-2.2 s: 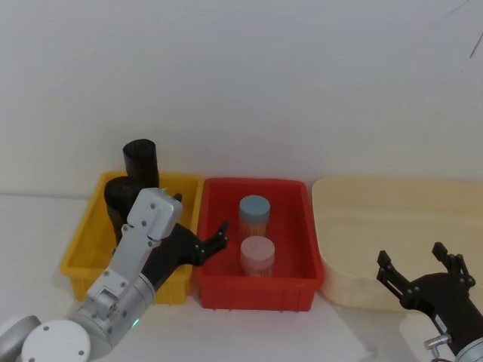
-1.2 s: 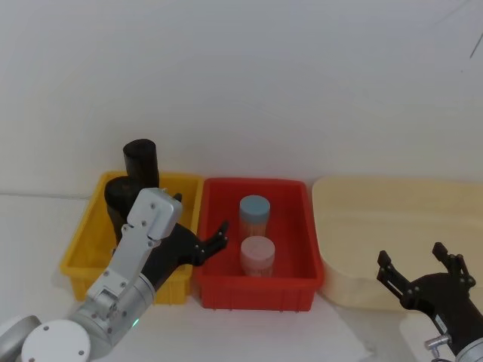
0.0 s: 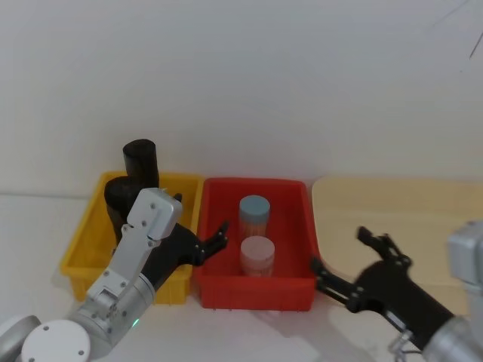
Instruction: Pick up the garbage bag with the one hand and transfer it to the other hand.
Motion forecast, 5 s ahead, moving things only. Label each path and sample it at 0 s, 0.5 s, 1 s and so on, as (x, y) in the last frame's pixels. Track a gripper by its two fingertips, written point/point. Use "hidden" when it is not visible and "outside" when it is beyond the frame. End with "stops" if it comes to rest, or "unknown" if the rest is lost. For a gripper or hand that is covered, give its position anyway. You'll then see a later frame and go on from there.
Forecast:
pink-lidded toothpick jar: (257, 260) (257, 260) (257, 260) (257, 260) (258, 260) (259, 259) (268, 246) (307, 192) (345, 186) (383, 234) (395, 246)
robot's right gripper: (311, 261)/(357, 232) (253, 256)/(293, 224) (241, 252)/(278, 220) (243, 258)/(277, 224) (242, 265)/(274, 230) (246, 261)/(267, 237) (252, 247)/(274, 224) (296, 181)/(322, 160) (336, 172)/(363, 153) (340, 199)/(371, 176) (340, 210)/(377, 181)

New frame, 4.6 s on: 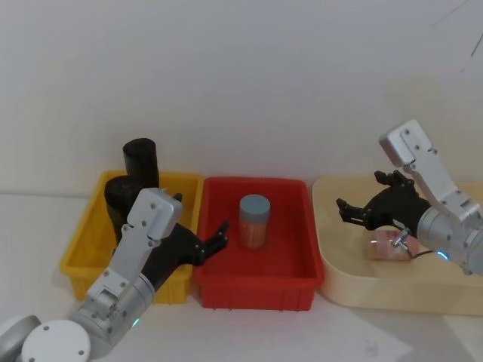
pink-lidded toothpick jar: (391, 246) (397, 246) (400, 247) stops
robot's left gripper: (183, 192)/(228, 220) (183, 192)/(228, 220) (189, 194)/(234, 222) (166, 215)/(215, 240) (121, 233)/(175, 251) (85, 240)/(140, 256) (80, 234)/(130, 252) (97, 211)/(143, 232) (111, 198)/(154, 219) (119, 195)/(154, 212) (126, 196)/(149, 207)
robot's right gripper: (340, 203)/(374, 177) (341, 211)/(378, 181) stops

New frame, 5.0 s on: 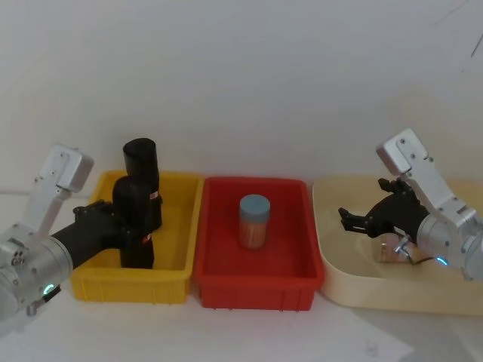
black garbage bag roll: (134, 222) (146, 182) (186, 168) (226, 154) (252, 146) (258, 146) (259, 147) (258, 148) (258, 148) (252, 152) (246, 154)
robot's left gripper: (126, 196)/(149, 207) (137, 153)/(160, 164) (177, 116)/(198, 126) (231, 114)/(249, 124) (250, 116)/(267, 126) (255, 116)/(272, 126) (257, 116)/(274, 126) (257, 116)/(274, 126) (257, 116)/(274, 126) (257, 116)/(274, 126) (251, 112)/(281, 130)
robot's right gripper: (341, 213)/(378, 184) (341, 213)/(378, 184) (341, 213)/(378, 184) (341, 213)/(378, 184) (335, 205)/(372, 176) (320, 198)/(357, 174) (288, 199)/(325, 180) (259, 188)/(295, 171) (234, 181)/(270, 164) (225, 177)/(250, 163) (227, 174)/(243, 165)

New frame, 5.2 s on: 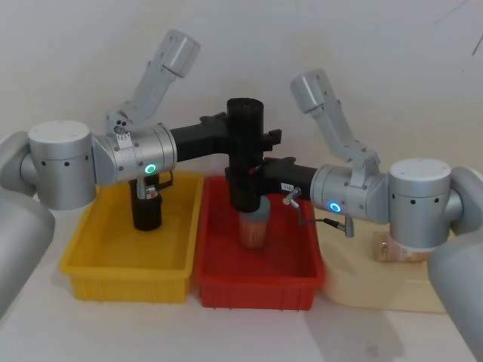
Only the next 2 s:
black garbage bag roll: (245, 155) (275, 150) (331, 152) (384, 197) (402, 220)
robot's right gripper: (227, 173)/(244, 164) (254, 165)/(271, 158) (313, 164)/(331, 158) (376, 175)/(408, 167) (413, 184)/(457, 174)

